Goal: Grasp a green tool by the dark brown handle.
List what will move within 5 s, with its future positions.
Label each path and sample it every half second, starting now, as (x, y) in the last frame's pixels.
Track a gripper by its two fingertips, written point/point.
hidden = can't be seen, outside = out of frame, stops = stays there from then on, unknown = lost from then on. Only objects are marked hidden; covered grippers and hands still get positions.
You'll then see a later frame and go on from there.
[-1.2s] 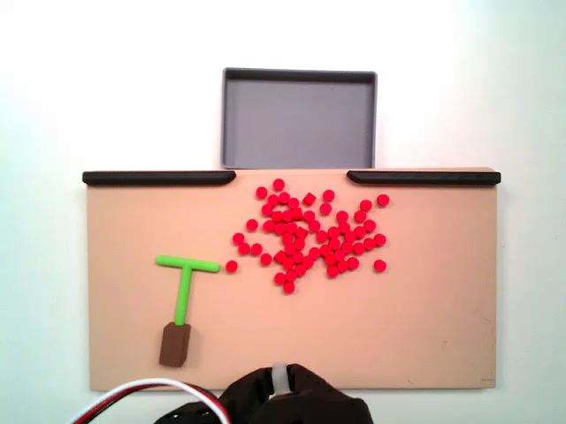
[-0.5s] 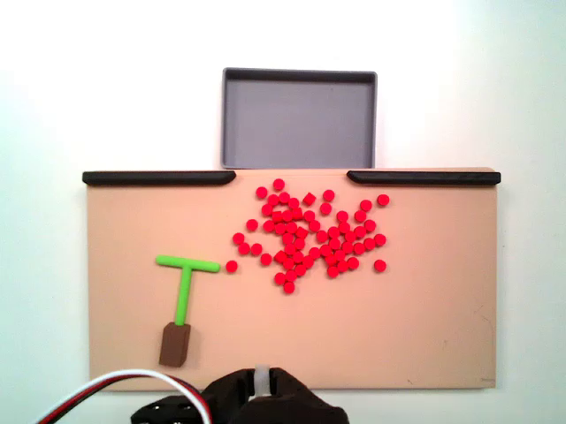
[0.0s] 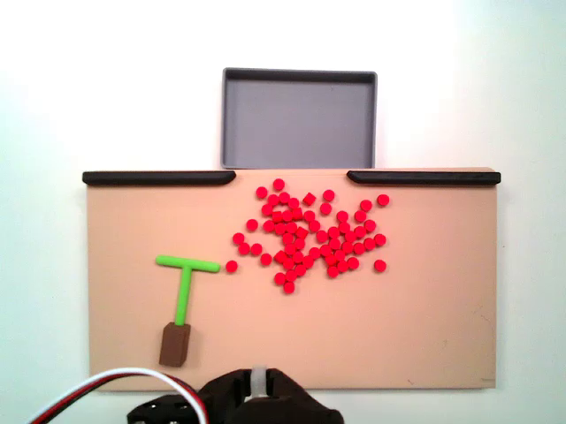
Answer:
black robot gripper: (255, 369)/(263, 369) (196, 377)/(204, 377) (175, 370)/(182, 370) (176, 363)/(186, 364) (163, 355)/(192, 358) (151, 352)/(192, 355) (145, 353)/(187, 356) (145, 351)/(186, 354) (150, 348)/(189, 350) (156, 345)/(193, 347) (164, 344)/(193, 346)

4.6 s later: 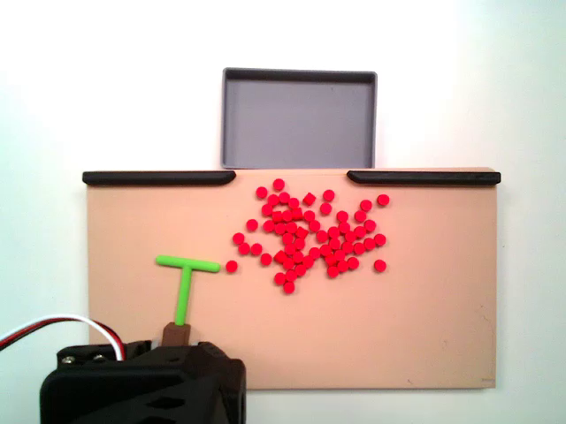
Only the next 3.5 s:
green T-shaped tool with brown handle: (181, 308) (180, 308) (182, 308) (180, 308) (182, 309) (212, 317) (242, 325) (260, 329)
black robot gripper: (157, 344)/(193, 346) (165, 344)/(193, 345) (168, 344)/(194, 345) (166, 345)/(191, 345) (168, 348)/(193, 347) (200, 359)/(225, 358) (232, 370)/(257, 368) (251, 376)/(276, 375)

